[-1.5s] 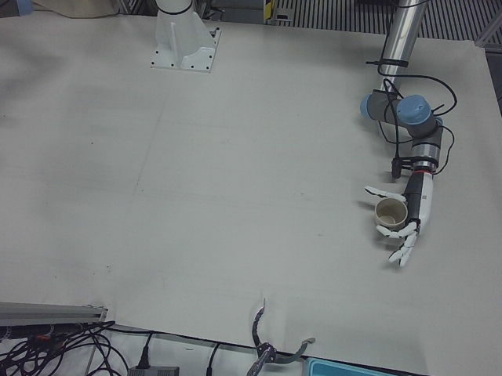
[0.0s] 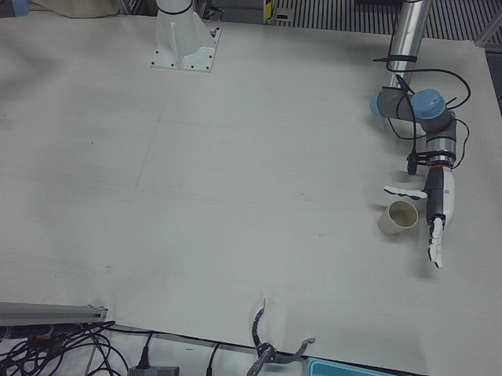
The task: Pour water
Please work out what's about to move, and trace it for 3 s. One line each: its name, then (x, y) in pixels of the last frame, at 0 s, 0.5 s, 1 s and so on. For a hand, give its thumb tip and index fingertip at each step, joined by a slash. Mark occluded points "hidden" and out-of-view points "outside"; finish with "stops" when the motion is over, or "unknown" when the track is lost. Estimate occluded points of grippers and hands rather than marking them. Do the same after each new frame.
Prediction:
white five-fingered robot hand: (384, 189)/(439, 266) (395, 179)/(457, 259) (395, 169)/(459, 250) (396, 160)/(461, 241) stops

